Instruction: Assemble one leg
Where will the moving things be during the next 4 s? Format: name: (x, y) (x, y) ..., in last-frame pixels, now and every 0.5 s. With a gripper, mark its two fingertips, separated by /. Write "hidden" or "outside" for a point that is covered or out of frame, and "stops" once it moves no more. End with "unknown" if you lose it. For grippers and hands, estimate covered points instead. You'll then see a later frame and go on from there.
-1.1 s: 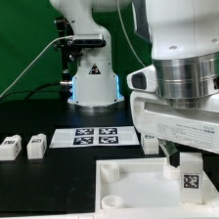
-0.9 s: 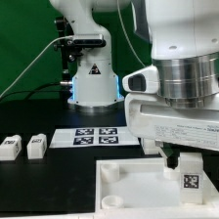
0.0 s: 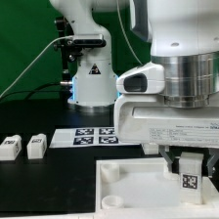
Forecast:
gripper: (180, 172)/(202, 174) (181, 170)/(193, 179) (187, 167)/(185, 178) (189, 163)/(186, 186) (185, 162)/(207, 182) (171, 166)/(215, 177) (173, 170)/(207, 174) (183, 168)/(200, 175) (190, 167)/(193, 178)

